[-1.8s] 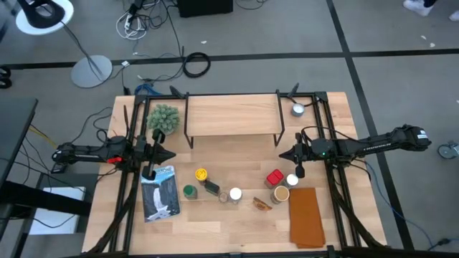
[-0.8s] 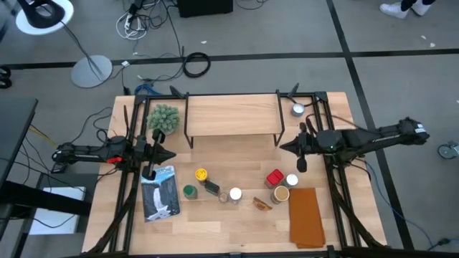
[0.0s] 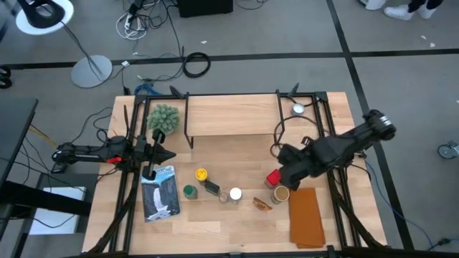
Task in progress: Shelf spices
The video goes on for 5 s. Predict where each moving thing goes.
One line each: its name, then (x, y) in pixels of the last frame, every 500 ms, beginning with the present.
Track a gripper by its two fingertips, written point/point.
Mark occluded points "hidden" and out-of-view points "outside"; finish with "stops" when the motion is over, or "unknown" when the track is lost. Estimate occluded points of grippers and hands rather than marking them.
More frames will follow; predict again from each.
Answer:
tan-lidded spice jar: (279, 195) (279, 195) (279, 195) hidden hidden hidden (279, 195) (276, 194) (271, 190) (268, 188) (264, 184)
robot's right gripper: (291, 164)/(291, 164) (279, 178)/(282, 175) (273, 192)/(283, 182) (275, 204)/(287, 192) (277, 199)/(288, 187) (276, 207)/(288, 196) (283, 217)/(296, 208) (274, 202)/(288, 195) (268, 196)/(281, 188) (265, 193)/(276, 186) (268, 193)/(271, 191)

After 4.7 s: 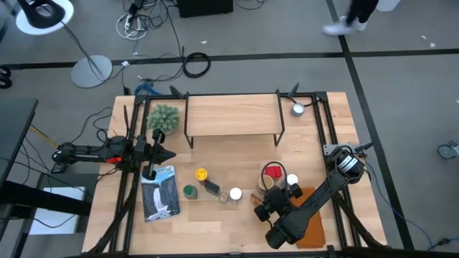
robot's right gripper: (267, 191)/(274, 187) (268, 196)/(271, 193) (255, 185)/(257, 182) (251, 170)/(255, 166) (248, 174)/(258, 161) (251, 184)/(264, 169) (263, 187)/(274, 174) (260, 196)/(271, 184) (256, 197)/(265, 187) (257, 197)/(267, 187) (257, 191)/(266, 180)

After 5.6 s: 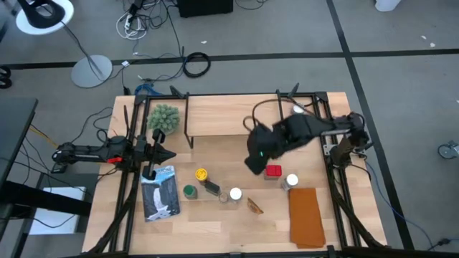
robot's right gripper: (255, 158)/(265, 148) (257, 121)/(266, 111) (264, 103)/(273, 95) (264, 110)/(274, 102) (263, 109)/(274, 102) (264, 109)/(274, 102) (262, 111)/(275, 101) (261, 104)/(275, 95) (268, 89)/(284, 79) (278, 109)/(296, 97) (271, 146)/(287, 138)

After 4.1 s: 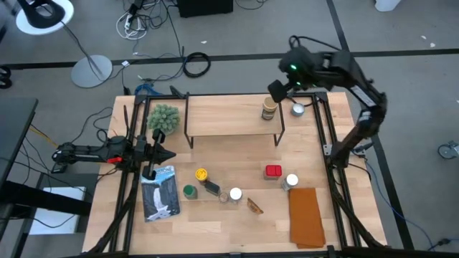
robot's right gripper: (272, 88)/(288, 77) (278, 118)/(296, 106) (268, 150)/(284, 143) (266, 144)/(272, 140) (263, 127)/(265, 126) (264, 115)/(266, 114) (267, 108)/(269, 107) (263, 111)/(265, 110) (271, 135)/(271, 135) (272, 166)/(272, 165) (270, 169)/(270, 169)

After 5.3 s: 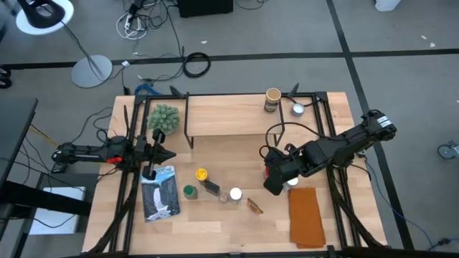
white-lidded shaker jar: (290, 182) hidden (290, 182) (290, 182) (290, 182) hidden hidden hidden (252, 171) (246, 156) (239, 137)
robot's right gripper: (270, 171)/(270, 170) (271, 186)/(275, 178) (294, 183)/(303, 174) (293, 187)/(304, 177) (286, 185)/(299, 175) (283, 174)/(295, 168) (285, 181)/(292, 175) (282, 195)/(282, 184) (258, 182)/(258, 171) (235, 141)/(240, 133) (230, 130)/(237, 124)

